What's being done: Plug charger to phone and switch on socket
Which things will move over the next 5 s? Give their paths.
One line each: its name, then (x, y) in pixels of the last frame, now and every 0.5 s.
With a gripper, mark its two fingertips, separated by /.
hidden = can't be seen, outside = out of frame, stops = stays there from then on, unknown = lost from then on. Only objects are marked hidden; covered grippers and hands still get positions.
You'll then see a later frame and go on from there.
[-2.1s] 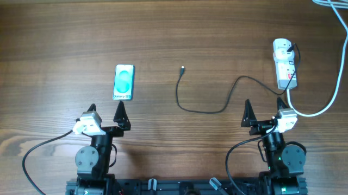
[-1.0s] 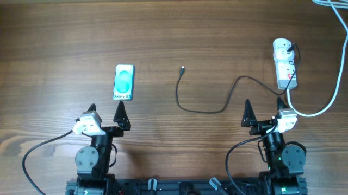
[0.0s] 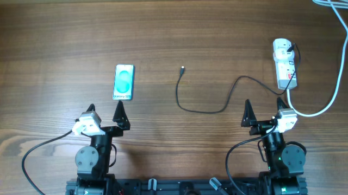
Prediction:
robot's left gripper: (94, 105)/(120, 102) (93, 104)/(119, 100) (92, 103)/(119, 100) (91, 102)/(118, 99) (82, 87)/(113, 83) (92, 55)/(125, 54) (101, 47)/(131, 46) (109, 62)/(131, 62) (115, 77)/(137, 77) (114, 81)/(136, 82) (114, 83)/(133, 83)
robot's right gripper: (248, 100)/(277, 98) (245, 102)/(273, 98) (242, 103)/(271, 97) (239, 104)/(267, 97) (243, 90)/(274, 82) (247, 81)/(279, 71) (238, 66)/(267, 58) (230, 67)/(256, 62) stops

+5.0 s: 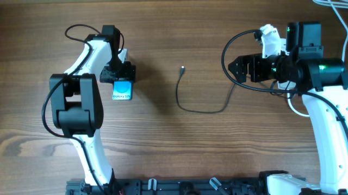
blue Galaxy smartphone: (123, 82) (122, 82) (122, 82) (123, 83) (124, 84) (128, 78) (141, 66) (155, 59) (168, 59) (175, 61) (178, 61)
robot's left gripper: (114, 83)/(133, 83) (114, 83)/(133, 82) (114, 83)/(134, 81) (115, 83)/(132, 81) (116, 83)/(132, 82) (121, 78)/(137, 75) (135, 66)/(149, 61) (152, 64)/(160, 51) (164, 64)/(170, 47) (175, 69)/(180, 51) (175, 69)/(180, 51)
robot's right gripper: (230, 67)/(256, 62) (230, 67)/(256, 62) (230, 67)/(256, 62) (230, 66)/(256, 61) (230, 66)/(256, 61) (230, 65)/(256, 60) (230, 63)/(256, 60) (230, 59)/(255, 61) (230, 55)/(255, 62) (218, 53)/(242, 58) (217, 53)/(241, 58)

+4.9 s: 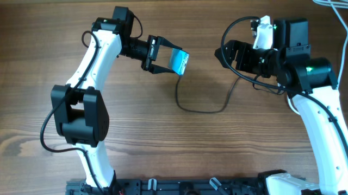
robot's right gripper: (217, 53)/(241, 58) (217, 52)/(240, 58) (217, 52)/(240, 58) (199, 54)/(221, 56) (183, 60)/(203, 62) (178, 57)/(197, 59) (178, 57)/(193, 60) (179, 57)/(191, 58) (180, 57)/(189, 58) (183, 57)/(187, 58) (185, 57)/(185, 57)

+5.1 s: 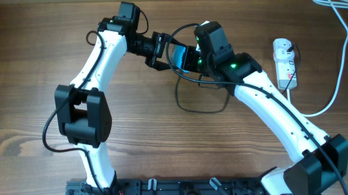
blue Galaxy smartphone: (181, 57) (194, 54) (221, 50) (214, 46) (201, 36) (204, 30) (203, 28) (202, 27) (187, 36) (160, 57) (135, 46)
robot's left gripper: (179, 66)/(185, 48) (178, 66)/(189, 41) (179, 50)/(191, 35) (180, 46)/(192, 34) (186, 36)/(197, 23) (201, 29)/(209, 21) (201, 25)/(205, 21) (203, 23)/(203, 23) (185, 33)/(185, 33) (159, 54)/(159, 54) (137, 42)/(138, 42)
robot's right gripper: (184, 57)/(185, 57) (194, 55)/(195, 55) (230, 51)/(231, 52) (218, 44)/(218, 45) (207, 37)/(207, 38) (209, 34)/(208, 35) (208, 34)/(207, 35) (207, 34)/(206, 36) (202, 44)/(202, 61) (194, 78)/(209, 87) (192, 65)/(215, 68)

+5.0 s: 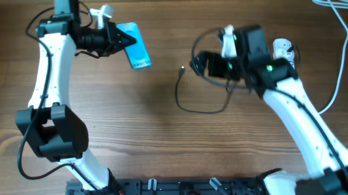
black charger cable: (234, 87) (234, 87) (234, 87) (234, 87) (237, 90) (240, 93) (242, 96) (241, 95) stops
robot's right gripper: (190, 62)/(214, 64) (179, 54)/(201, 56) (179, 62)/(189, 63) (177, 71)/(184, 72) (181, 71)/(181, 71) (192, 77)/(192, 77) (193, 85)/(196, 85) (186, 88)/(191, 88) (188, 85)/(188, 85) (194, 74)/(194, 74) (190, 81)/(192, 81)

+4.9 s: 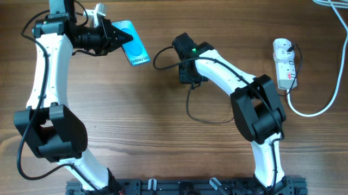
blue Galaxy smartphone: (131, 43) (131, 43) (140, 41) (150, 40) (160, 39) (167, 38) (167, 38) (168, 38) stops
black charger cable: (240, 93) (239, 93) (240, 83) (234, 88) (228, 92) stops
robot's left gripper: (131, 39)/(131, 39) (131, 39)/(131, 39) (142, 36)/(142, 36) (169, 34)/(169, 34) (169, 33)/(169, 33) (169, 33)/(169, 33) (170, 33)/(170, 33) (170, 33)/(170, 33) (171, 34)/(171, 34) stops
robot's right gripper: (192, 79)/(193, 79) (188, 81)/(189, 81) (198, 54)/(199, 54) (190, 84)/(190, 84) (170, 82)/(170, 82) (170, 77)/(170, 77) (172, 75)/(172, 75) stops

